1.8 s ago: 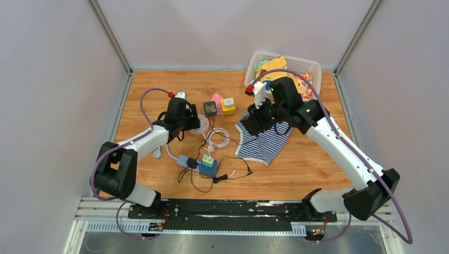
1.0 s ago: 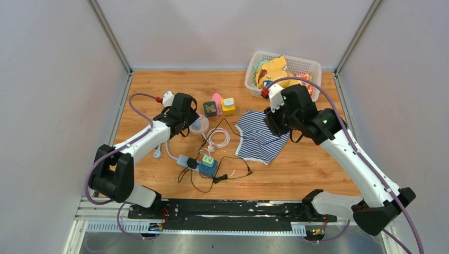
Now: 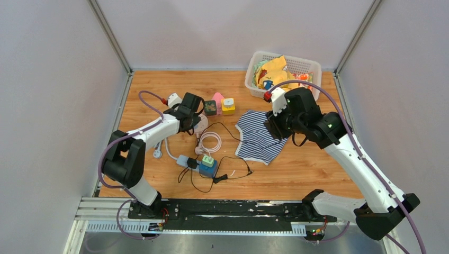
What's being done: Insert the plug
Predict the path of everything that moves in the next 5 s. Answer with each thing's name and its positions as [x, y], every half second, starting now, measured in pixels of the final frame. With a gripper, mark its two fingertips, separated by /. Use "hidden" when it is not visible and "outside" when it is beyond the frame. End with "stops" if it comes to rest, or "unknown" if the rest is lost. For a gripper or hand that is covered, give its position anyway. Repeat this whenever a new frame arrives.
black power adapter plug: [273, 128] [278, 120] [272, 118] [237, 129] [228, 126] [220, 121] [221, 124] stops
round pink power socket: [199, 123] [202, 124] [206, 125] [208, 128] stops
coiled pink cable: [210, 142] [205, 145] [202, 146] stops
robot's left gripper: [191, 123]/[195, 119] [190, 121]/[194, 119] [199, 121]/[204, 121] [199, 124]/[208, 125] [197, 120]/[208, 120] [190, 123]/[199, 120] [194, 126]/[202, 123] [197, 123]/[204, 120] stops
robot's right gripper: [272, 130]/[276, 126] [289, 115]/[294, 111] [265, 118]/[269, 113] [235, 131]/[237, 126] [226, 128]/[227, 123] [219, 122]/[220, 118] [221, 125]/[221, 120] [220, 127]/[220, 122] stops

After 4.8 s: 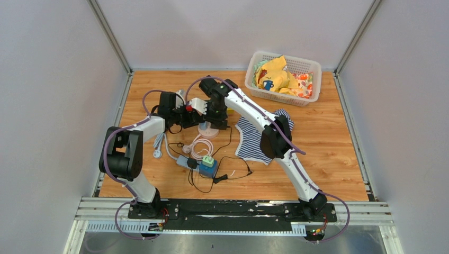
robot's left gripper: [199, 123]/[205, 120] [201, 125]/[205, 122] [201, 125]/[206, 122] [201, 125]/[206, 122] [201, 125]/[206, 122] [201, 124]/[206, 122] [201, 124]/[206, 122] [201, 125]/[206, 122] [198, 113]/[204, 111] [207, 115]/[212, 113] [212, 115]/[216, 114]
robot's right gripper: [218, 127]/[219, 122] [218, 128]/[219, 124] [218, 128]/[219, 124] [218, 129]/[218, 124] [217, 128]/[218, 124] [214, 127]/[216, 121] [212, 123]/[215, 115] [219, 124]/[224, 117] [228, 125]/[231, 117] [226, 127]/[228, 118] [224, 129]/[225, 123]

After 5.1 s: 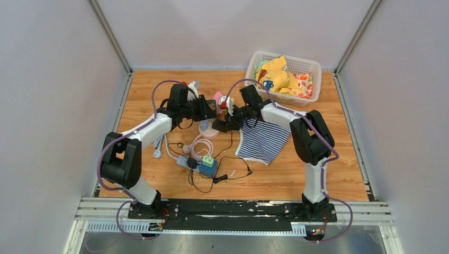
robot's left gripper: [213, 116]/[217, 115] [213, 120]/[216, 119] [209, 121]/[212, 121] [205, 123]/[206, 123] [204, 129]/[206, 128] [204, 118]/[207, 118] [211, 123]/[211, 123] [209, 121]/[210, 121] [208, 122]/[209, 122] [203, 105]/[209, 105] [177, 99]/[197, 102]
robot's right gripper: [225, 129]/[225, 124] [222, 128]/[223, 123] [221, 128]/[221, 123] [219, 126]/[219, 121] [218, 126]/[218, 122] [219, 127]/[219, 123] [219, 127]/[220, 123] [219, 129]/[220, 122] [219, 124]/[224, 111] [233, 120]/[248, 107] [259, 115]/[281, 107]

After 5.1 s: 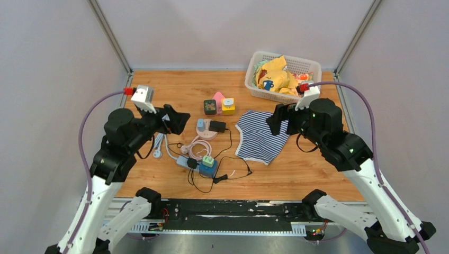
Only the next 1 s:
robot's left gripper: [170, 109]/[190, 113] [170, 120]/[188, 123] [165, 119]/[184, 121]
robot's right gripper: [267, 119]/[289, 114] [273, 124]/[294, 120] [274, 127]/[296, 123]

